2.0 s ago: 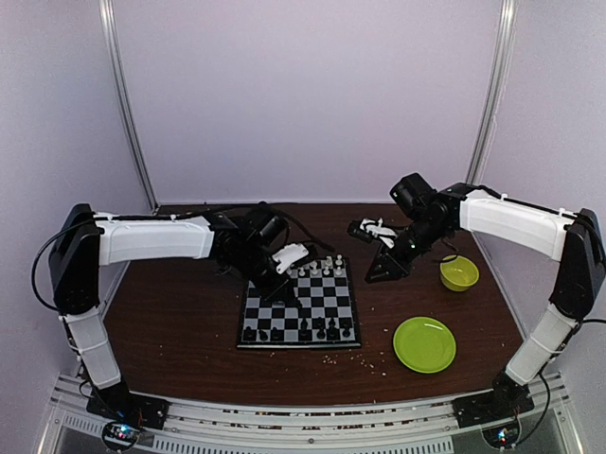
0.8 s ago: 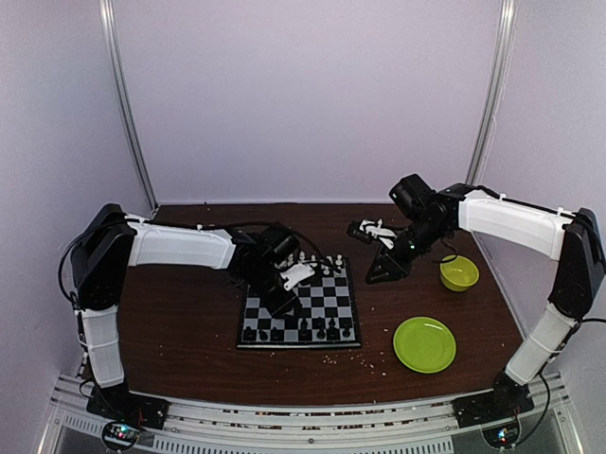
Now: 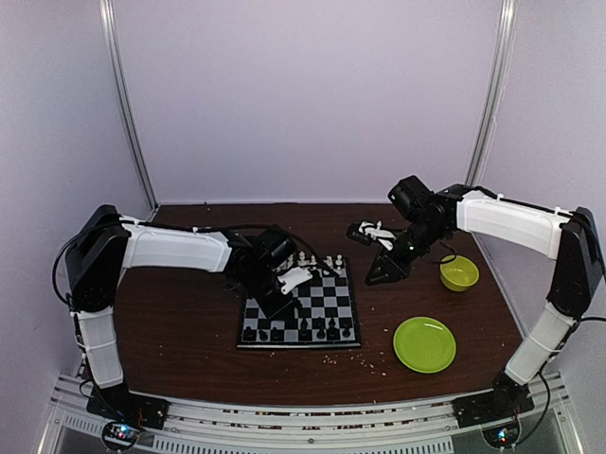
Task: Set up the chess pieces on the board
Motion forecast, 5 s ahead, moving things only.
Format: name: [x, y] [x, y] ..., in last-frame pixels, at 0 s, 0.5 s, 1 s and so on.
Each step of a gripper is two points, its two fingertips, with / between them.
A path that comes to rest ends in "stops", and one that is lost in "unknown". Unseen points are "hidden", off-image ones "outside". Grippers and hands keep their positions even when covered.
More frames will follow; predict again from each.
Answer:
left gripper: [286, 321]/[297, 313] [283, 304]/[294, 298] [279, 286]/[289, 280] [273, 279]/[283, 275] [270, 281]/[281, 277] [271, 283]/[281, 279] [272, 285]/[282, 280] [275, 290]/[284, 286] [279, 296]/[287, 292] stops
right gripper: [365, 281]/[369, 285] [365, 283]/[369, 287] [365, 285]/[369, 288] [366, 286]/[370, 290] [366, 287]/[370, 291] [366, 289]/[370, 292] stops

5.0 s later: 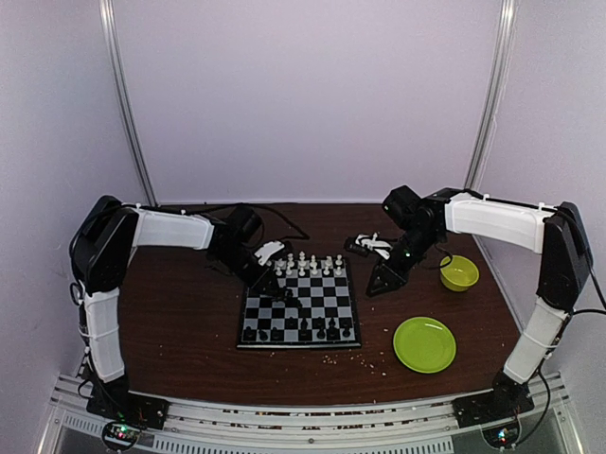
left gripper: [277, 299]/[283, 295] [280, 286]/[288, 282] [283, 277]/[293, 273] [287, 287]/[296, 283] [289, 292]/[299, 287] [285, 298]/[296, 293] [282, 300]/[292, 296] [278, 301]/[289, 298] [277, 302]/[287, 300] [274, 303]/[285, 301] [277, 299]/[288, 296]

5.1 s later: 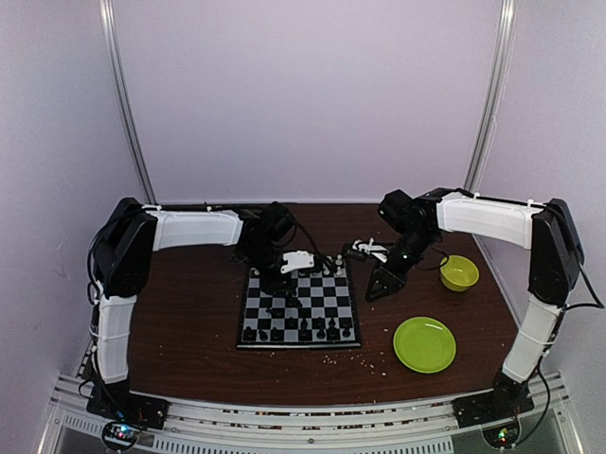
black chess piece: [273, 311] [265, 317] [260, 320] [255, 323] stops
black pawn: [289, 294] [291, 291] [291, 291] [291, 290] [280, 295] [277, 304] [288, 310] [292, 306] [288, 308] [282, 310] [278, 312]
left gripper: [278, 297]/[290, 294] [289, 292]/[297, 289] [288, 291]/[296, 287] [288, 291]/[296, 286] [278, 292]/[287, 287] [273, 297]/[283, 291] [278, 302]/[287, 297] [294, 309]/[300, 306] [288, 309]/[298, 306] [290, 307]/[298, 304] [280, 302]/[289, 297]

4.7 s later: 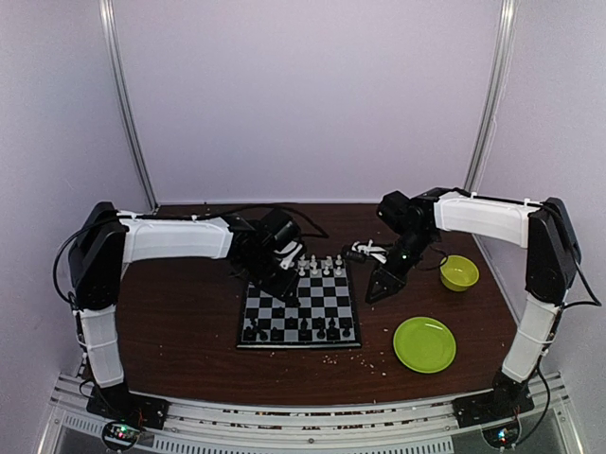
left gripper: [292, 306]/[298, 303] [277, 305]/[286, 300] [273, 310]/[283, 305] [274, 317]/[284, 313] [276, 321]/[284, 317] [269, 320]/[277, 317] [253, 320]/[260, 317] [252, 322]/[259, 320] [253, 318]/[261, 315] [253, 312]/[261, 309] [251, 317]/[259, 315]

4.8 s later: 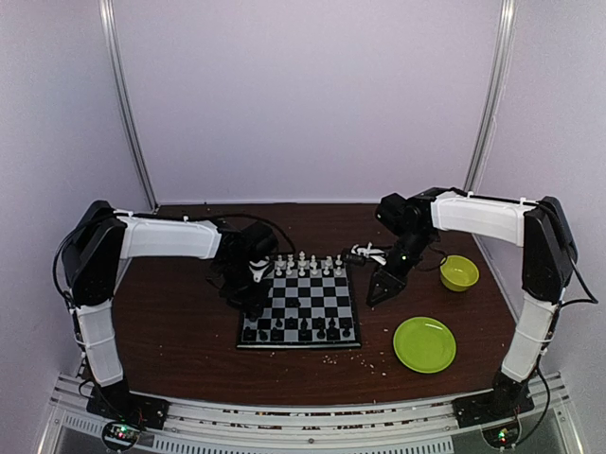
black chess piece: [253, 316] [255, 318] [264, 303] [274, 283] [290, 271] [303, 268] [302, 267] [300, 273] [296, 299] [288, 326] [290, 333]
left gripper: [250, 316]/[259, 314] [252, 319]/[260, 316] [261, 306]/[268, 302] [272, 288]/[277, 282] [290, 282]/[294, 275] [304, 283]/[308, 275] [303, 284]/[306, 276] [273, 255]/[278, 245] [220, 202]/[228, 192] [217, 217]/[223, 208] [217, 217]/[224, 208]
right gripper: [366, 304]/[370, 306] [366, 304]/[370, 306] [358, 281]/[361, 285] [347, 253]/[350, 258] [323, 249]/[329, 252] [300, 259]/[307, 261] [297, 261]/[303, 264] [298, 266]/[304, 269] [293, 292]/[298, 295] [284, 322]/[290, 324] [286, 328]/[292, 330]

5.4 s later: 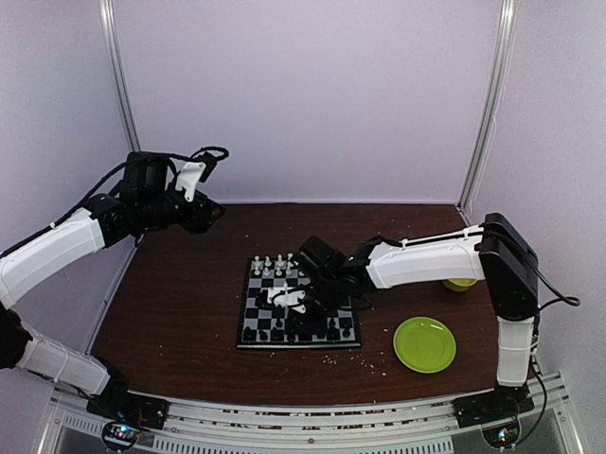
left gripper: [219, 218]/[225, 209] [222, 220]/[228, 213] [223, 223]/[229, 216] [224, 225]/[231, 218] [225, 227]/[232, 220] [227, 227]/[234, 220] [227, 227]/[234, 221] [227, 228]/[234, 221] [229, 228]/[235, 222] [231, 228]/[237, 222] [256, 259]/[264, 253]
right gripper: [286, 329]/[293, 331] [286, 329]/[293, 331] [285, 329]/[294, 331] [283, 326]/[294, 329] [290, 324]/[300, 327] [304, 326]/[312, 329] [300, 328]/[308, 331] [300, 328]/[308, 331] [302, 327]/[310, 330] [305, 329]/[313, 331] [357, 264]/[363, 268]

